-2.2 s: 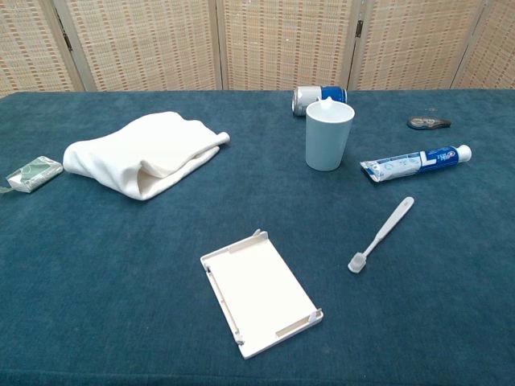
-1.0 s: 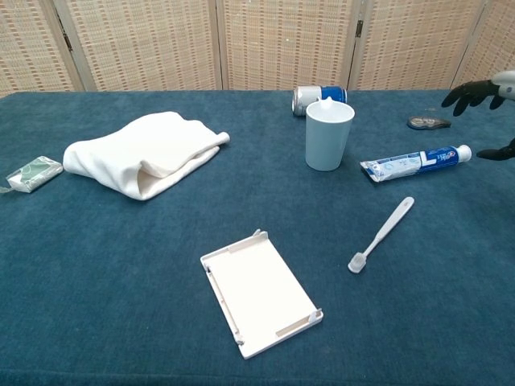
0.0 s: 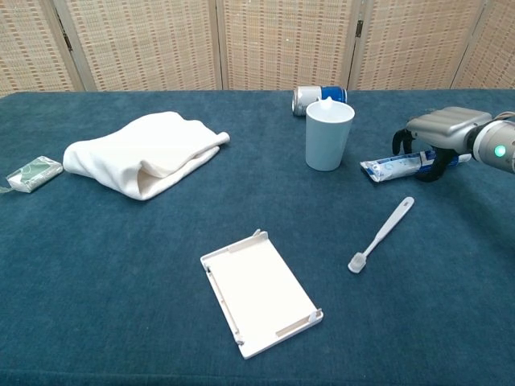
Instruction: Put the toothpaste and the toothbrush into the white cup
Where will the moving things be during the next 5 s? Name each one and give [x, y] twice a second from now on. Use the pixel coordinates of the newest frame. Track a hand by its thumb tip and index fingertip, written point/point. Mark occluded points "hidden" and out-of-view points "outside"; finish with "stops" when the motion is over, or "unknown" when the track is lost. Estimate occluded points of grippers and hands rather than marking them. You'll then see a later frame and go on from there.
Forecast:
blue and white toothpaste tube: [415, 164] [419, 159] [415, 99] [384, 51] [335, 47] [320, 61] [321, 78] [322, 91] [324, 101] stops
right robot hand: [417, 176]/[396, 154] [410, 166]/[401, 147] [405, 103]/[405, 78] [376, 48]/[384, 25] [329, 40]/[338, 26] [313, 58]/[323, 42] [314, 74]/[323, 58] [317, 83]/[326, 64] [315, 87]/[324, 57] [343, 59]/[344, 29] [426, 54]/[414, 41]

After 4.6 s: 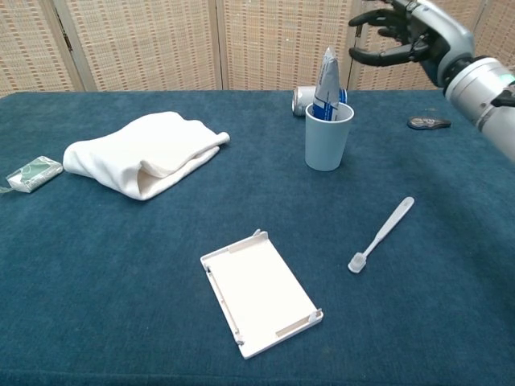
white toothbrush: [381, 235] [381, 235] [381, 235] [381, 235] [381, 235] [381, 235] [385, 235] [391, 179] [398, 102] [385, 46] [354, 54]
right robot hand: [350, 51]/[349, 23] [445, 55]/[430, 46] [428, 176]/[410, 163] [400, 227]/[380, 214] [389, 242]/[368, 224] [385, 243]/[371, 230] [385, 242]/[378, 234] [392, 186]/[389, 176] [398, 109]/[399, 99] [384, 48]/[387, 41] [354, 48]/[360, 40]

